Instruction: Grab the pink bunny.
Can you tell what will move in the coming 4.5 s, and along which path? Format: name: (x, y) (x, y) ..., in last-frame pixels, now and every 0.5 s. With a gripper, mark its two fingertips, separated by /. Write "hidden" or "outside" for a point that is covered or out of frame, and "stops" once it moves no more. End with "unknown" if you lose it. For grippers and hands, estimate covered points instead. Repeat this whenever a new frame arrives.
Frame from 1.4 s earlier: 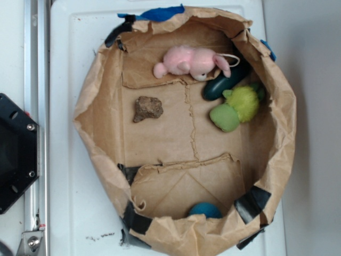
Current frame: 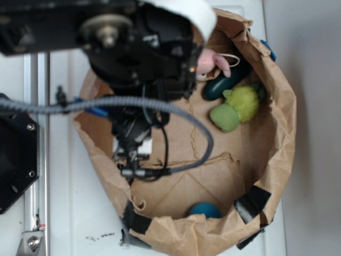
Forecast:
robot's right gripper: (149, 66)/(147, 131) (178, 45)/(181, 100) (202, 67)/(200, 122) (200, 77)/(198, 132) (198, 56)/(199, 106) (197, 42)/(198, 91) (197, 42)/(198, 91) (203, 46)/(203, 92) (201, 56)/(200, 88) (199, 59)/(198, 85)

